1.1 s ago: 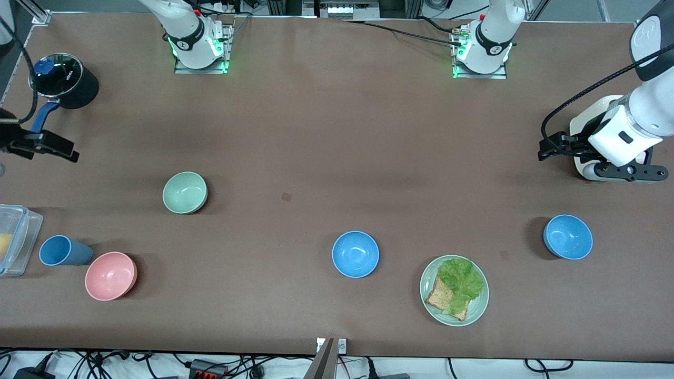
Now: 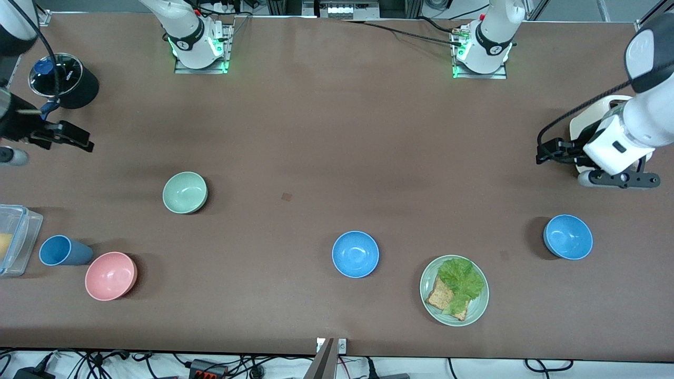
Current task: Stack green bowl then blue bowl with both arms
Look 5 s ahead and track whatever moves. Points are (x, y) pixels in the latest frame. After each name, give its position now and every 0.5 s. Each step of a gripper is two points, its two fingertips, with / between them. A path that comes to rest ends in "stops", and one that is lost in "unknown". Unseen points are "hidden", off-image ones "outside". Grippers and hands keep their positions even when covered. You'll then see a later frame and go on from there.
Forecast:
green bowl: (184, 193) (184, 193) (185, 192) (186, 190) (200, 186) (260, 173) (320, 160) (336, 157) stops
blue bowl: (568, 237) (568, 237) (568, 237) (568, 237) (565, 235) (556, 224) (546, 213) (521, 189) (458, 164) (388, 140) (354, 138)
robot's left gripper: (538, 160)/(576, 163) (558, 205)/(594, 209) (569, 229)/(601, 235) (570, 234)/(596, 240) (571, 234)/(589, 239) (579, 237)/(580, 238) (565, 224)/(566, 224) (540, 200)/(541, 200) (491, 162)/(493, 163) (405, 140)/(406, 140) (369, 137)/(370, 137)
robot's right gripper: (51, 146)/(90, 148) (116, 182)/(148, 182) (145, 192)/(173, 192) (159, 189)/(170, 189) (170, 185)/(172, 185) (254, 166)/(255, 166) (304, 160)/(306, 159) (313, 159)/(321, 159) (257, 187)/(288, 190) (168, 201)/(201, 207) (96, 199)/(130, 204)

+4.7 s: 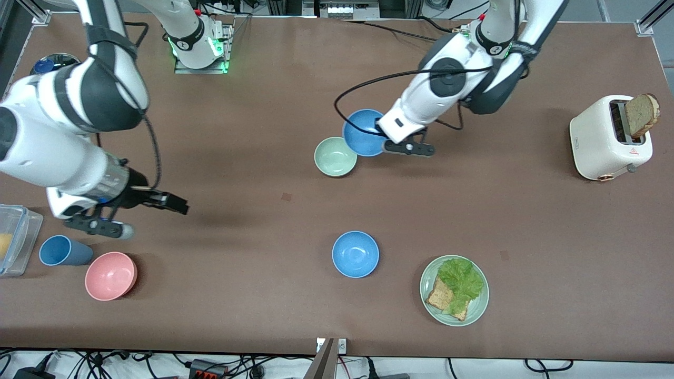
blue bowl: (365, 133) (349, 140) (337, 148) (335, 155) stops
robot's left gripper: (388, 136)/(389, 136) (366, 141)/(367, 141) (358, 149)/(359, 149) (354, 153)/(357, 153) (361, 158)/(371, 158) (401, 187)/(424, 191) (463, 205)/(495, 218) (516, 187)/(552, 191) (552, 161)/(592, 166) (543, 155)/(584, 161) (544, 155)/(583, 157)
robot's right gripper: (151, 203)/(183, 210) (64, 189)/(99, 194) (32, 174)/(73, 177) (31, 163)/(72, 166) (31, 162)/(73, 165) (41, 145)/(81, 147) (44, 144)/(84, 146) stops

